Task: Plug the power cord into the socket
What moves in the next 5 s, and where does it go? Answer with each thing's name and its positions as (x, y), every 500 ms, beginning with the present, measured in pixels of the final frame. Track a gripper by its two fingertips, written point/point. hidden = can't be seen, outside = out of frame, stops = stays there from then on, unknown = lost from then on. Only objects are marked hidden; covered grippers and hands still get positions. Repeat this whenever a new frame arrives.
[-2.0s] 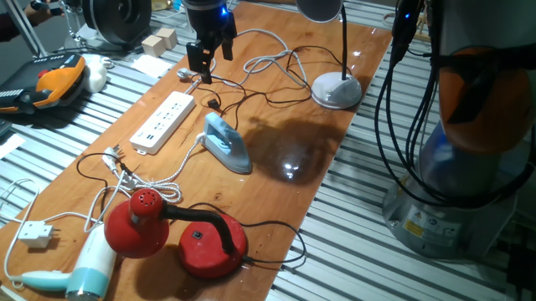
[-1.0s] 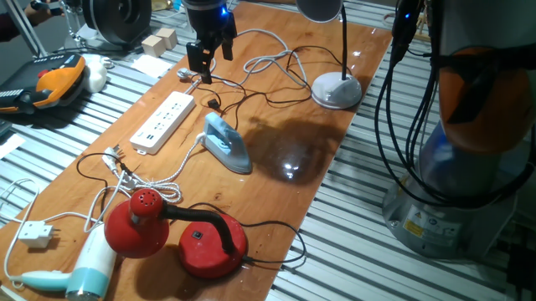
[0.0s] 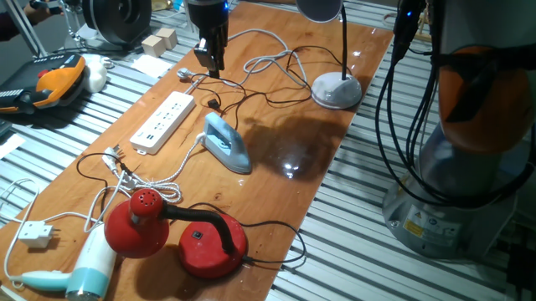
gripper: (214, 76)/(219, 68) (216, 72)/(216, 72) (215, 72)/(216, 72) (215, 72)/(215, 72) (210, 76)/(210, 76) (205, 85)/(205, 85) (200, 93)/(200, 93) (195, 98)/(195, 98) (192, 102)/(192, 102) (187, 108)/(187, 108) (184, 111)/(184, 111)

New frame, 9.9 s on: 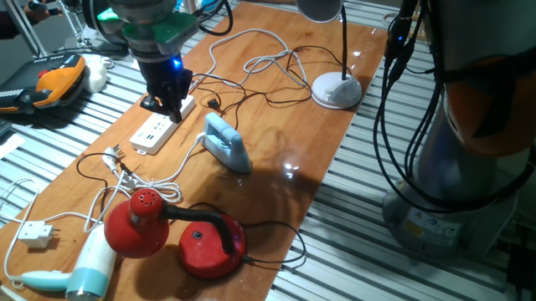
gripper: (175, 118)/(175, 118) (172, 119)/(172, 119) (159, 130)/(159, 130) (153, 136)/(153, 136) (149, 138)/(149, 138) (147, 136)/(147, 136) (148, 137)/(148, 137) (147, 138)/(147, 138) (145, 137)/(145, 137) (141, 137)/(141, 137) (136, 141)/(136, 141)

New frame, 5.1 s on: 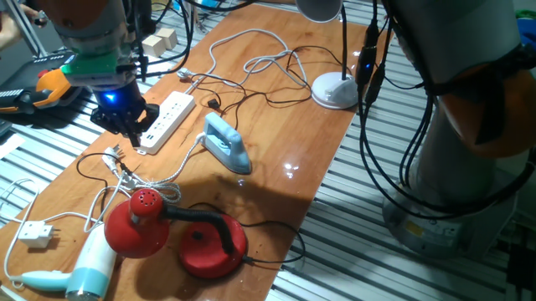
gripper: (136, 141)/(136, 141) (136, 141)/(136, 141) (136, 140)/(136, 140) (135, 141)/(135, 141) (127, 149)/(127, 149) (124, 150)/(126, 150) (116, 150)/(133, 151) (114, 149)/(135, 154) (115, 154)/(136, 160) (115, 159)/(135, 165) (116, 162)/(136, 168)

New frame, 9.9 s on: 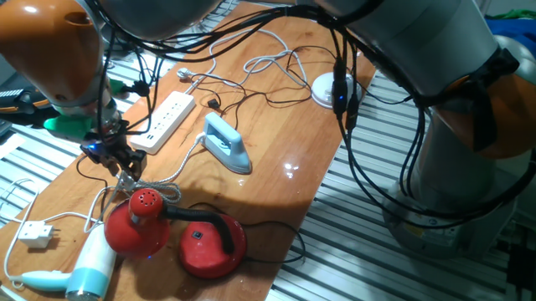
white power plug: (129, 181) (129, 181) (129, 181) (129, 181) (129, 181) (129, 181) (129, 181) (128, 180) (127, 179) (125, 175) (123, 170)
gripper: (115, 170)/(134, 176) (119, 172)/(131, 176) (118, 173)/(133, 177) (119, 175)/(135, 180) (122, 177)/(133, 181) (123, 178)/(134, 182) (125, 179)/(133, 182) (126, 179)/(133, 181) (125, 177)/(132, 179) (124, 174)/(130, 176) (122, 165)/(129, 166)

